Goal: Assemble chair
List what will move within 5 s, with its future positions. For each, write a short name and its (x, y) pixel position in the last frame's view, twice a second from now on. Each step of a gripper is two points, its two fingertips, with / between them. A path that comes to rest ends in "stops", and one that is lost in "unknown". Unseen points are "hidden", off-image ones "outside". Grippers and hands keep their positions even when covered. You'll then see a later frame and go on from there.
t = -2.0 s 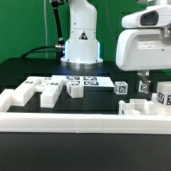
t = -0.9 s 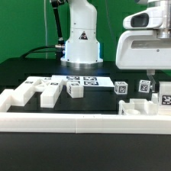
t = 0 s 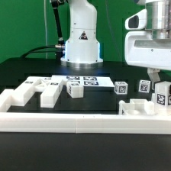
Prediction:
gripper: (161, 90)/outside (164, 90)/outside (160, 89)/outside (154, 90)/outside (152, 91)/outside (151, 93)/outside (160, 92)/outside (160, 91)/outside (162, 91)/outside (164, 90)/outside (159, 89)/outside

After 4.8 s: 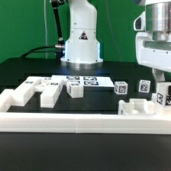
white chair leg: (165, 100) (166, 100) (166, 100) (166, 100) (166, 100) (165, 100) (164, 100) (153, 99) stops
white chair seat: (147, 109) (147, 109) (147, 109) (147, 109) (147, 109) (145, 109) (145, 108) (136, 108) stops
gripper: (164, 91)/outside (156, 90)/outside (153, 91)/outside (152, 92)/outside (153, 92)/outside (160, 92)/outside (157, 91)/outside (147, 90)/(163, 92) (139, 83)/(169, 87) (132, 75)/(166, 78) (126, 71)/(158, 73)

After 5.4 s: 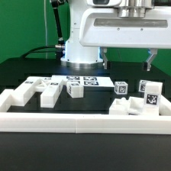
gripper: (111, 69)/(143, 70) (96, 72)/(124, 72) (80, 74)/(108, 74) (68, 79)/(94, 79) (70, 81)/(95, 80) (71, 84)/(95, 83) (67, 83)/(91, 81) (66, 87)/(90, 86) (67, 91)/(91, 89) (67, 92)/(90, 90) (67, 92)/(90, 91)

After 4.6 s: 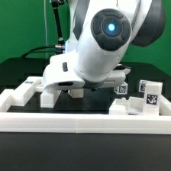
white chair leg: (75, 89) (75, 89) (78, 89) (82, 81) (86, 73) (90, 72) (95, 73) (99, 74) (115, 75) (118, 77) (126, 78)
gripper: (67, 91)/(90, 90) (67, 92)/(90, 91) (74, 91)/(85, 91) (83, 76)/(94, 75) (80, 73)/(92, 73) (85, 67)/(97, 67) (92, 63)/(105, 64) (96, 63)/(109, 63) (112, 62)/(126, 62) (113, 64)/(127, 64) (124, 65)/(138, 65)

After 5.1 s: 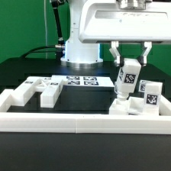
white chair leg: (127, 79) (122, 80) (117, 81) (118, 81) (124, 82) (125, 84) (124, 87) (123, 89) (122, 91) (120, 91) (119, 90)
gripper: (123, 65)/(138, 65) (119, 65)/(134, 66) (118, 67)/(132, 68) (110, 68)/(125, 68) (118, 68)/(133, 68) (120, 72)/(134, 71) (117, 73)/(132, 72) (116, 76)/(130, 75) (116, 79)/(130, 78) (112, 78)/(126, 78) (106, 79)/(132, 79)

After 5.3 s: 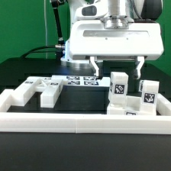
white chair leg: (149, 98) (149, 98) (149, 98) (149, 98) (149, 98) (149, 98) (150, 98) (154, 96) (161, 95) (162, 95) (162, 95)
white chair seat: (132, 108) (132, 108) (132, 108) (132, 108) (132, 108) (132, 108) (132, 108) (136, 107) (143, 107) (144, 107) (144, 108)
white chair leg: (118, 90) (118, 90) (118, 90) (118, 90) (118, 90) (118, 90) (118, 90) (120, 90) (127, 90) (130, 91) (132, 91)
gripper: (103, 78)/(133, 78) (106, 70)/(137, 70) (107, 78)/(138, 76) (106, 80)/(137, 76) (102, 81)/(133, 77) (102, 80)/(133, 78) (111, 82)/(124, 81) (112, 82)/(126, 81) (121, 82)/(134, 83) (125, 82)/(135, 84) (128, 82)/(135, 84)

